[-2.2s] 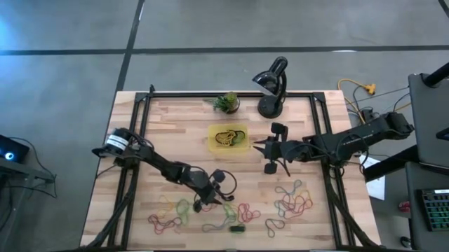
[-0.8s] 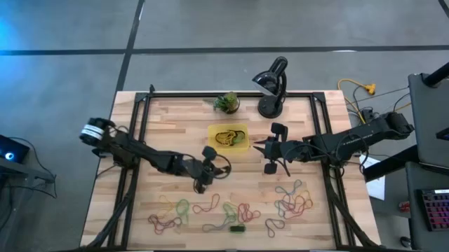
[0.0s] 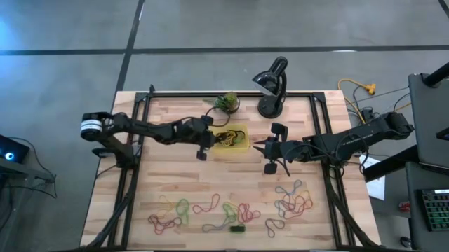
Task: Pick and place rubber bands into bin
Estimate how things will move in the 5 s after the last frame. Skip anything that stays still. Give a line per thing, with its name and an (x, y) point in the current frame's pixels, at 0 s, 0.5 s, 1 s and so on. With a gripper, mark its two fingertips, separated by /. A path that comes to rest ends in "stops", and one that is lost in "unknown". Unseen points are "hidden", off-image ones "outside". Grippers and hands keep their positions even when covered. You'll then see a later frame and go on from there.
blue rubber band: (289, 189) (289, 189) (289, 189) (289, 189) (289, 189) (289, 189) (289, 189) (284, 185) (276, 179) (259, 170) (243, 152)
robot's left gripper: (220, 140)/(220, 140) (223, 138)/(223, 139) (222, 136)/(221, 140) (206, 142)/(206, 146) (194, 145)/(194, 150) (192, 145)/(192, 149) (194, 145)/(193, 149) (195, 145)/(195, 150) stops
robot's right gripper: (253, 146)/(254, 144) (254, 146)/(254, 144) (254, 148)/(255, 145) (271, 175)/(271, 173) (282, 190)/(283, 188) (289, 195)/(289, 193) (290, 194)/(290, 192) (289, 190)/(289, 190) (276, 178)/(276, 178) (264, 172)/(264, 172) (245, 151)/(245, 151)

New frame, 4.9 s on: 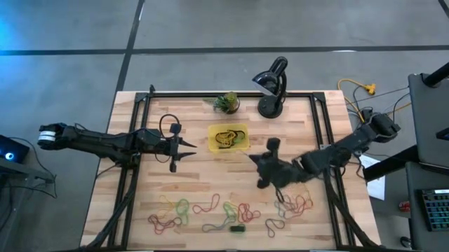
blue rubber band: (247, 156) (231, 141) (227, 137) stops
green rubber band: (182, 208) (182, 208) (182, 208) (182, 208) (182, 208) (182, 208) (182, 208) (182, 208) (182, 208) (182, 207) (190, 190)
robot's left gripper: (197, 147)/(196, 152) (197, 147)/(196, 151) (197, 147)/(196, 151) (197, 147)/(196, 152) (193, 165)/(191, 170) (188, 187)/(186, 191) (186, 195)/(184, 199) (187, 196)/(185, 200) (184, 198)/(183, 202) (185, 198)/(185, 198) (197, 181)/(197, 181)
robot's right gripper: (249, 155)/(249, 155) (232, 138)/(232, 138) (232, 131)/(232, 131) (231, 135)/(232, 132) (233, 146)/(233, 141) (236, 156)/(236, 153) stops

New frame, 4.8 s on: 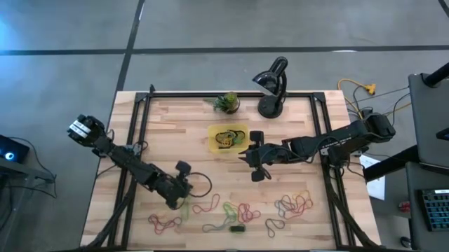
green rubber band: (184, 200) (198, 177) (211, 154) (223, 137) stops
robot's left gripper: (193, 186)/(193, 186) (201, 171)/(201, 171) (210, 144)/(210, 144) (219, 128)/(219, 128) (222, 130)/(222, 130) (223, 130)/(223, 130) (223, 129)/(223, 130) (222, 126)/(222, 129) (209, 136)/(209, 140) (199, 151)/(199, 154) (198, 150)/(198, 154)
robot's right gripper: (239, 157)/(239, 154) (239, 157)/(239, 154) (240, 156)/(240, 154) (240, 156)/(240, 154) (241, 157)/(241, 154) (241, 157)/(241, 154) (241, 157)/(241, 154) (241, 157)/(241, 154) (243, 161)/(243, 159) (265, 184)/(265, 182) (275, 202)/(275, 199)

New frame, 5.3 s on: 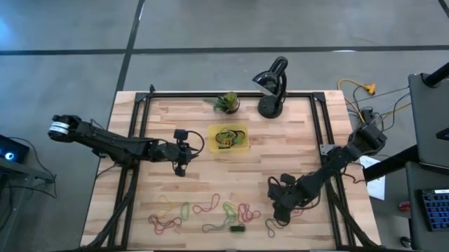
blue rubber band: hidden hidden hidden hidden hidden hidden (238, 163) (228, 139) stops
robot's right gripper: (276, 202)/(276, 200) (277, 203)/(277, 201) (277, 202)/(278, 200) (277, 200)/(277, 200) (261, 189)/(261, 189) (252, 178)/(252, 178) (239, 155)/(239, 155) (227, 130)/(227, 130) (229, 125)/(229, 125) (230, 130)/(230, 130) (230, 133)/(231, 128)

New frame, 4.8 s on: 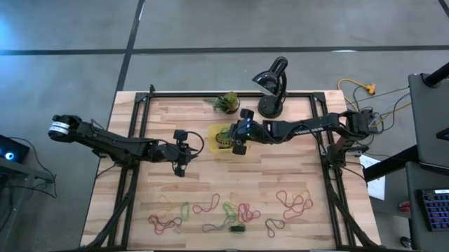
green rubber band: (184, 211) (184, 211) (184, 211) (184, 211) (184, 211) (185, 211) (193, 193) (203, 167) (214, 146) (221, 138) (222, 138)
robot's left gripper: (198, 151)/(198, 154) (197, 168)/(196, 172) (191, 187)/(189, 190) (188, 199)/(186, 203) (192, 203)/(189, 206) (188, 204)/(188, 205) (197, 187)/(197, 187) (203, 160)/(203, 160) (212, 137)/(212, 137) (217, 131)/(217, 131) (222, 131)/(222, 132)
robot's right gripper: (229, 132)/(230, 128) (228, 139)/(228, 134) (230, 148)/(230, 143) (231, 151)/(230, 147) (231, 151)/(231, 147) (232, 151)/(232, 148) stops

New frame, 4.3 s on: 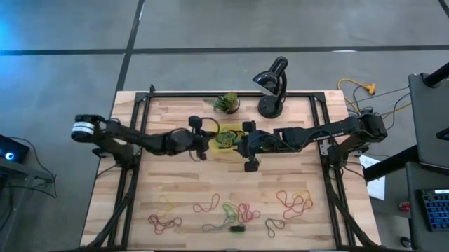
red rubber band: (289, 200) (289, 200) (289, 200) (289, 200) (289, 200) hidden hidden hidden hidden hidden (254, 143)
robot's left gripper: (216, 132)/(216, 132) (221, 131)/(221, 131) (221, 128)/(221, 131) (214, 136)/(214, 139) (208, 145)/(208, 148) stops
robot's right gripper: (233, 149)/(233, 146) (234, 149)/(234, 146) (240, 151)/(240, 148) (267, 162)/(268, 160) (283, 189)/(284, 186) (281, 192)/(282, 190) (283, 192)/(283, 190) (283, 193)/(283, 193) (268, 181)/(268, 181) (260, 165)/(260, 165) (257, 145)/(257, 145)

